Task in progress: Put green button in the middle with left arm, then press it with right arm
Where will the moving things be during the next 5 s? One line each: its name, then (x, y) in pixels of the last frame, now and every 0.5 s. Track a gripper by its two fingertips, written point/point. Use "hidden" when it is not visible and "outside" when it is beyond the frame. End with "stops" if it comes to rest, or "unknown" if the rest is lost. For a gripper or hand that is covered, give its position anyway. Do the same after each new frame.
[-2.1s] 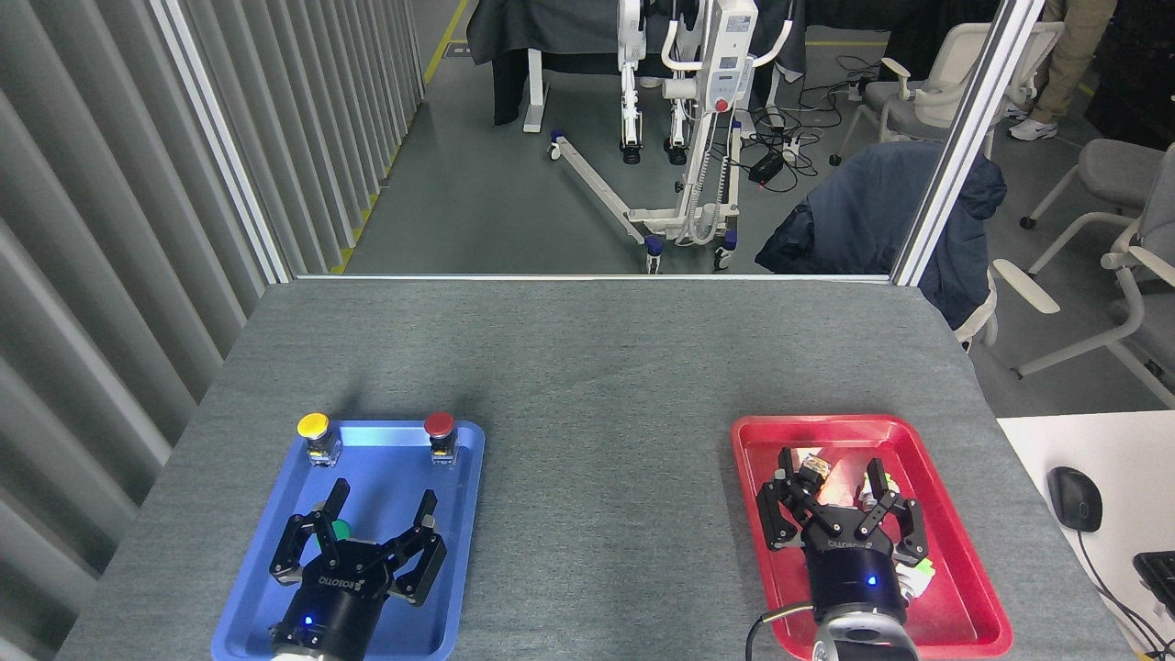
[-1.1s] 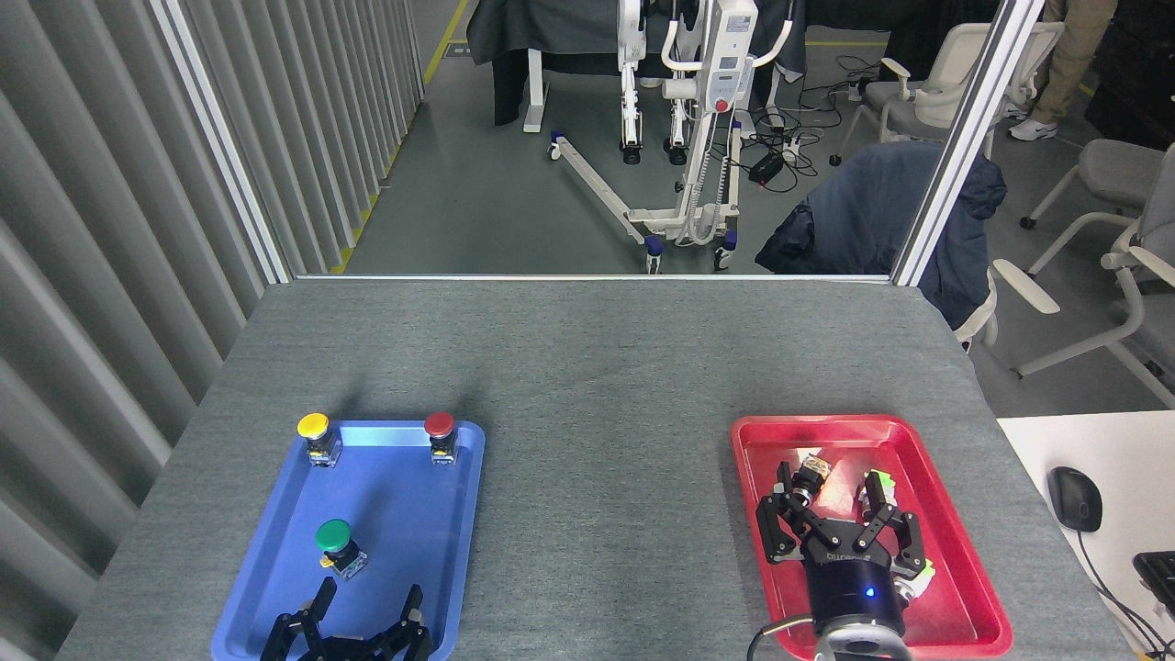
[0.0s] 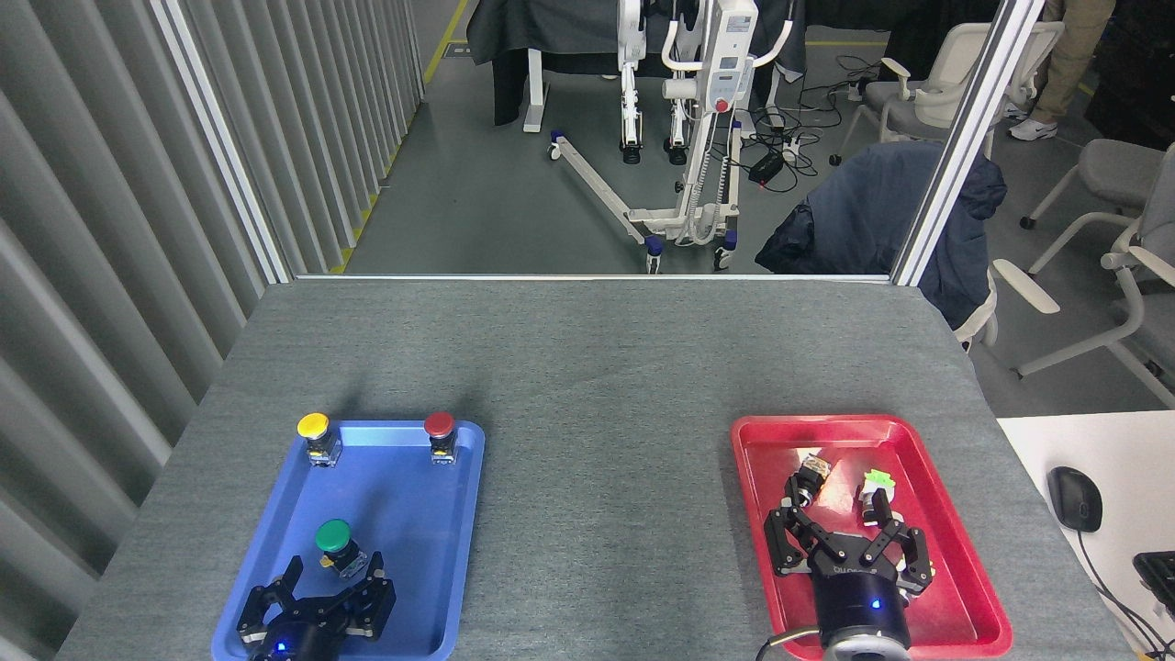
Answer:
green push button: (340, 547) (341, 547) (400, 508) (496, 443) (632, 479) (633, 502) (632, 525) stops
robot's left gripper: (298, 556)/(371, 551) (319, 536)/(370, 532) (331, 522)/(364, 520) (466, 417)/(484, 421) (633, 457)/(651, 468) (622, 473)/(660, 499) (621, 485)/(676, 527) (600, 493)/(655, 542) (362, 429)/(435, 449) (317, 455)/(393, 468) (315, 453)/(393, 459)
robot's right gripper: (874, 489)/(793, 480) (873, 489)/(792, 480) (871, 490)/(790, 482) (872, 493)/(791, 484) (873, 497)/(792, 488) (873, 500)/(792, 492) (872, 502)/(792, 493) (878, 491)/(797, 482) (804, 463)/(804, 463) (676, 481)/(676, 481) (650, 492)/(650, 492)

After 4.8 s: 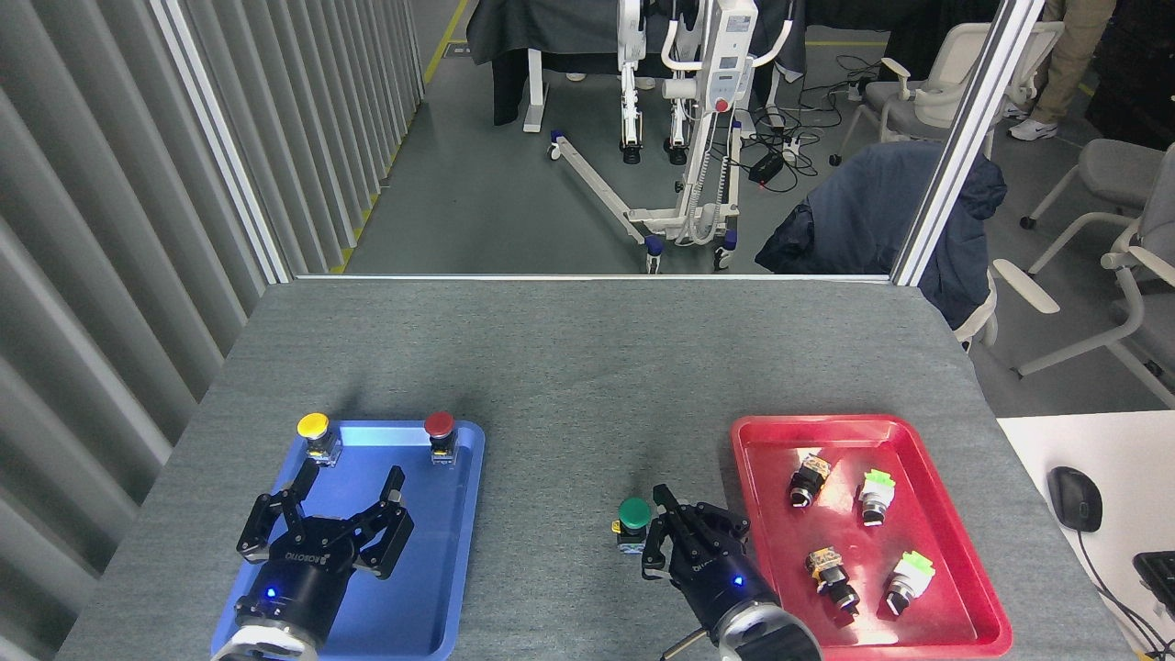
robot's left gripper: (315, 457)/(393, 464) (302, 444)/(382, 445) (316, 458)/(395, 460) (352, 487)/(428, 496) (350, 484)/(427, 493) (352, 486)/(429, 496) (351, 485)/(428, 496) (350, 487)/(427, 498) (375, 476)/(452, 492) (608, 441)/(668, 487) (597, 427)/(657, 468)
robot's right gripper: (657, 489)/(657, 489) (646, 496)/(646, 496) (645, 508)/(645, 508) (656, 474)/(643, 479) (793, 424)/(719, 427) (903, 489)/(821, 478) (908, 498)/(826, 488) (901, 506)/(818, 497) stops

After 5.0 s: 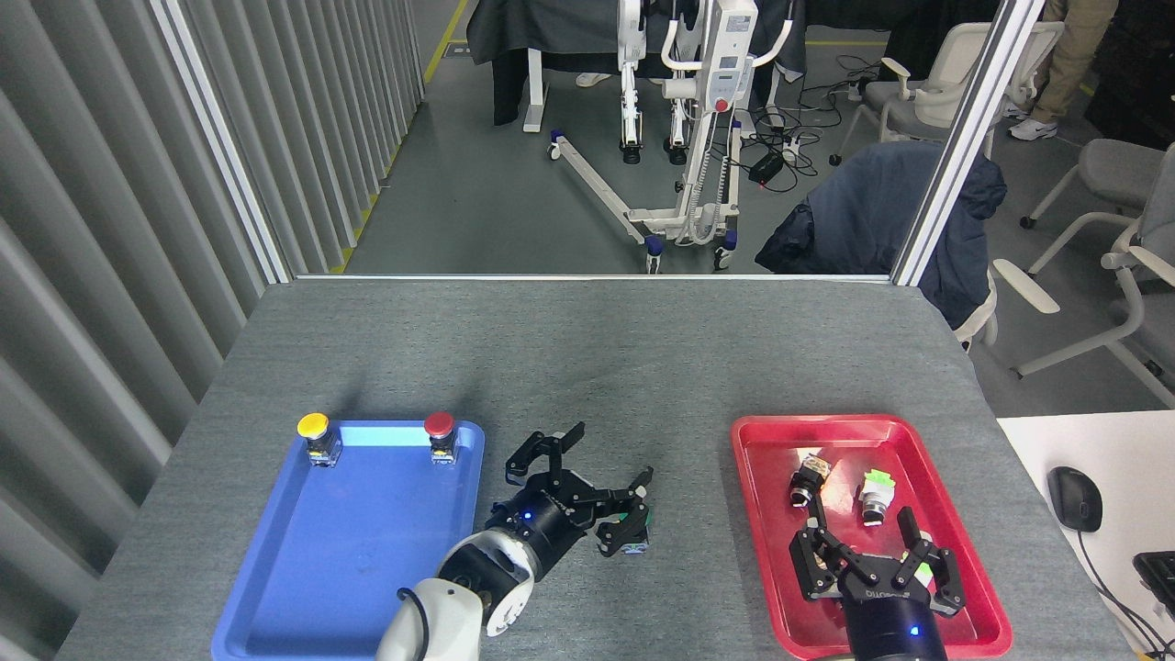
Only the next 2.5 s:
robot's left gripper: (586, 424)/(647, 463) (367, 484)/(441, 505) (336, 487)/(413, 501) stops

